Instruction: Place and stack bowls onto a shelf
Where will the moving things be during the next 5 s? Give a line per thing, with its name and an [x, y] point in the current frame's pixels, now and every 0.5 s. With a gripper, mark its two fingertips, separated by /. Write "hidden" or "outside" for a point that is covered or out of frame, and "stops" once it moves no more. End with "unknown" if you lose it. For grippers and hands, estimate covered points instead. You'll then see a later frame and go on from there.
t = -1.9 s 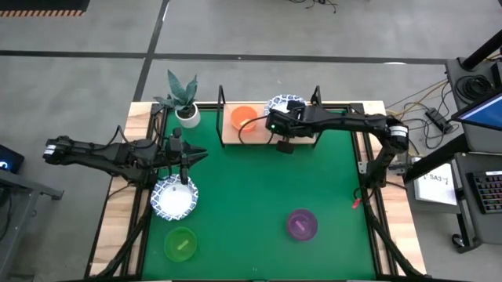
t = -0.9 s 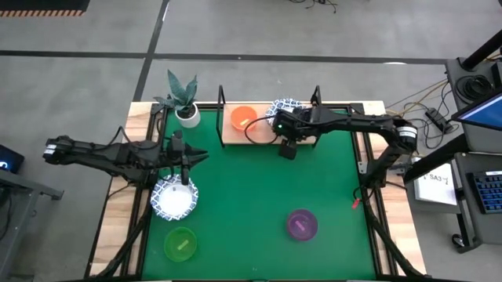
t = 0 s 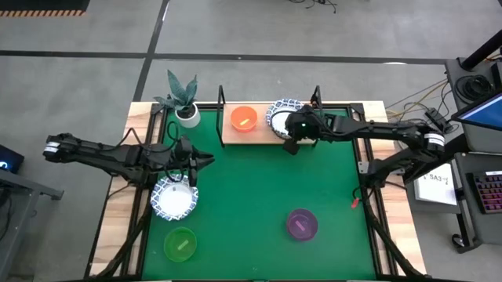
green bowl: [180, 244] [180, 244] [180, 244] [180, 244] [183, 244] [193, 244] [203, 244] [217, 204] [231, 154] [242, 114] [242, 115]
robot's left gripper: [214, 156]/[215, 159] [219, 173]/[219, 174] [213, 208]/[213, 210] [195, 233]/[194, 236] [194, 229]/[192, 237] [193, 234]/[193, 236] [204, 233]/[204, 233] [234, 165]/[234, 165] [233, 98]/[233, 98] stops
robot's right gripper: [284, 128]/[285, 128] [288, 150]/[288, 149] [288, 162]/[288, 162] [287, 162]/[287, 162] [286, 162]/[286, 162] [286, 163]/[286, 162] [286, 163]/[286, 162] [288, 162]/[288, 162] stops

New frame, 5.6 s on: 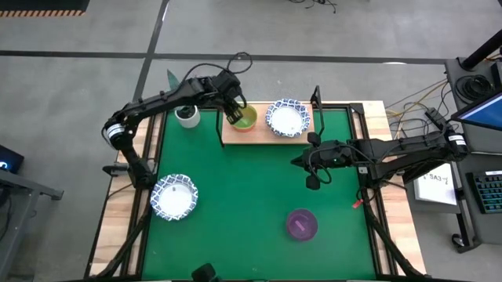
purple bowl: [301, 225] [301, 225] [301, 225] [301, 225] [301, 225] [301, 225] [301, 225] [296, 225] [290, 226] stops
robot's left gripper: [232, 100]/[236, 105] [234, 147]/[237, 154] [211, 178]/[215, 186] [230, 184]/[230, 194] [220, 175]/[222, 184] [220, 175]/[221, 184] [219, 176]/[221, 186] [217, 177]/[218, 187] stops
robot's right gripper: [291, 163]/[291, 163] [289, 162]/[289, 162] [286, 162]/[286, 162] [281, 185]/[281, 185] [288, 196]/[288, 194] [296, 218]/[295, 209] [295, 216]/[294, 209] [277, 193]/[277, 193] [271, 186]/[271, 186] [284, 216]/[284, 216] [285, 220]/[284, 211]

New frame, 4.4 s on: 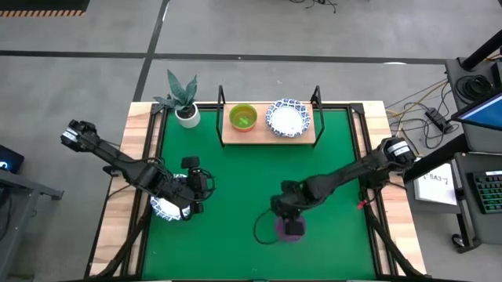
purple bowl: [290, 226] [290, 226] [287, 223] [269, 198] [252, 117] [245, 112] stops
robot's left gripper: [215, 179]/[216, 188] [217, 180]/[218, 189] [218, 181]/[219, 190] [217, 173]/[219, 182] [214, 174]/[216, 183] [212, 173]/[214, 183] [212, 173]/[214, 183] [212, 173]/[214, 183] [211, 177]/[213, 186] [195, 200]/[200, 205] [186, 206]/[192, 210]
robot's right gripper: [282, 213]/[282, 213] [285, 219]/[284, 213] [287, 219]/[286, 214] [266, 186]/[266, 186] [260, 112]/[260, 112] [251, 102]/[251, 102] [249, 101]/[252, 99] [250, 110]/[251, 107] [252, 164]/[252, 162] [275, 179]/[274, 177] [287, 174]/[287, 172]

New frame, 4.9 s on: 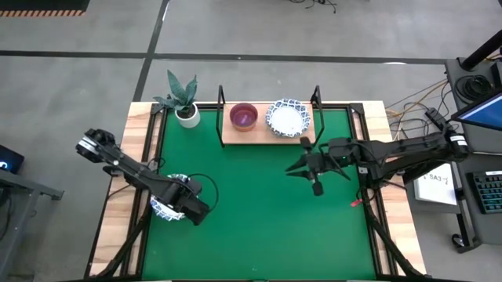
blue patterned white plate: [174, 197] [174, 197] [212, 173] [250, 148] [280, 116] [285, 110] [288, 112] [288, 115] stops
robot's left gripper: [187, 206]/[192, 211] [188, 204]/[196, 210] [193, 213]/[194, 214] [250, 177]/[250, 177] [270, 134]/[270, 134] [279, 122]/[279, 122] [284, 116]/[284, 123] [275, 144]/[274, 152] [250, 165]/[250, 172] [211, 153]/[211, 160] [191, 151]/[191, 158]
robot's right gripper: [286, 174]/[285, 172] [290, 176]/[289, 174] [299, 176]/[298, 174] [310, 175]/[310, 173] [315, 176]/[314, 174] [315, 177]/[314, 175] [315, 177]/[314, 175] [312, 180]/[311, 178] [320, 177]/[319, 175] [325, 173]/[324, 171] [327, 166]/[326, 164]

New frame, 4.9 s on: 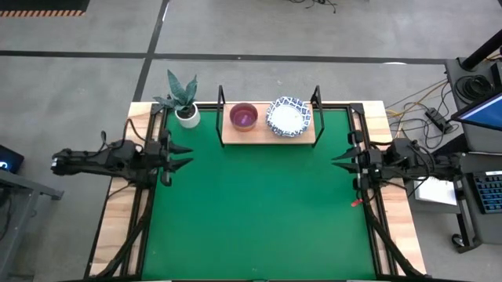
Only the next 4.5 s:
robot's right gripper: [325, 165]/[325, 163] [327, 167]/[327, 165] [321, 174]/[320, 172] [318, 160]/[318, 158] stops

